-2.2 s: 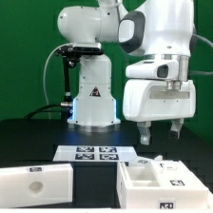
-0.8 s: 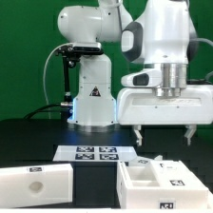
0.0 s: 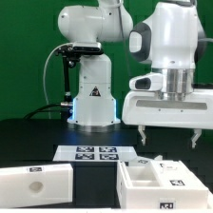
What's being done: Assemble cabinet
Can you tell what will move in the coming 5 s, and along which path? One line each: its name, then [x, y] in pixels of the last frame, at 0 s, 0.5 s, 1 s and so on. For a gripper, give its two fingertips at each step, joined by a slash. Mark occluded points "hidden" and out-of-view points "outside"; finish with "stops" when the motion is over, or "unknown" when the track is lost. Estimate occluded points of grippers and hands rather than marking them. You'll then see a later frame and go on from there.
white cabinet door with handle: [157, 165] [157, 165] [157, 165] [157, 165] [155, 163] [154, 159] [153, 155] [148, 154] [144, 154] [130, 153] [121, 151]
gripper: [150, 145]/[188, 148] [150, 149]/[187, 151] [142, 163]/[178, 166] [150, 163]/[171, 166] [157, 163]/[159, 163] [153, 154]/[156, 154] [153, 150]/[155, 149] [151, 150]/[154, 150] [146, 151]/[147, 150] [139, 147]/[139, 146] [116, 147]/[117, 147]

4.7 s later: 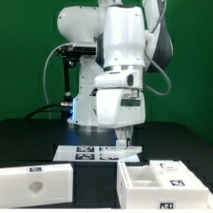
white cabinet door with handle: [121, 151] [120, 150] [119, 150] [132, 150] [134, 150] [124, 151] [122, 151] [129, 151] [132, 152] [133, 152] [131, 153]
gripper: [125, 147]/[126, 147] [122, 146]/[122, 146] [121, 146]/[122, 146] [139, 145]/[139, 145] [136, 146]/[136, 145] [127, 147]/[127, 146] [125, 146]/[125, 145] [131, 146]/[130, 145] [134, 148]/[134, 147] [136, 148]/[136, 147] [134, 149]/[133, 148]

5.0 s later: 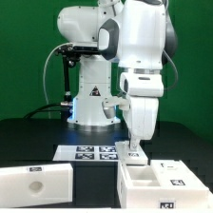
white cabinet door with handle: [131, 153] [132, 154] [133, 156] [133, 159] [133, 163] [133, 166] [135, 174] stops
white cabinet body: [160, 188] [159, 188] [159, 188] [158, 188] [157, 188] [154, 188] stops
gripper: [134, 149]/[133, 148] [135, 149]/[134, 149] [135, 152]/[134, 151] [132, 152]/[131, 151] [135, 159]/[135, 158] [134, 162]/[134, 161] [138, 171]/[138, 170] [139, 173]/[138, 171] [143, 161]/[136, 150] [143, 164]/[133, 148] [137, 159]/[132, 144]

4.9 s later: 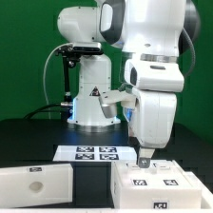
white cabinet door with handle: [136, 175] [136, 175] [136, 175] [136, 175] [136, 175] [136, 175] [136, 175] [136, 175] [135, 175] [141, 164] [147, 150]
white cabinet body: [154, 188] [154, 188] [154, 188] [154, 188] [154, 188] [154, 188] [154, 188] [154, 188] [153, 188] [158, 179] [164, 166]
gripper: [142, 164]/[133, 147] [130, 154]/[132, 140] [130, 153]/[136, 141] [125, 148]/[149, 142] [120, 142]/[159, 140] [116, 150]/[157, 147] [117, 172]/[158, 169] [119, 182]/[160, 179] [133, 181]/[145, 180] [137, 171]/[148, 170] [151, 155]/[162, 155]

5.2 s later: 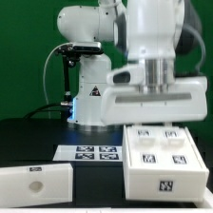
white cabinet door with handle: [146, 147] [142, 131] [144, 131] [137, 142] [142, 147] [143, 147] [145, 150] [149, 156] [151, 158] [152, 167] [153, 178]
white cabinet body: [163, 163] [161, 148] [160, 145] [154, 151] [158, 155] [158, 151] [159, 153] [162, 159] [164, 161] [165, 168] [168, 175]
gripper: [148, 146]/[159, 146] [145, 126]/[157, 125] [148, 115]/[160, 115] [142, 116]/[154, 116] [142, 116]/[155, 115] [142, 117]/[154, 115] [143, 112]/[155, 110] [146, 117]/[158, 116] [152, 119]/[165, 119] [151, 123]/[165, 122] [136, 114]/[178, 113]

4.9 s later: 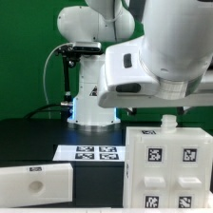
gripper: [136, 113]/[177, 112] [135, 100]/[180, 99] [134, 103]/[179, 102] [121, 110]/[165, 111] [105, 112]/[149, 114] [113, 111]/[158, 111] [92, 108]/[136, 111] [68, 110]/[110, 114] [59, 113]/[101, 117] [40, 126]/[80, 133] [36, 132]/[74, 141]

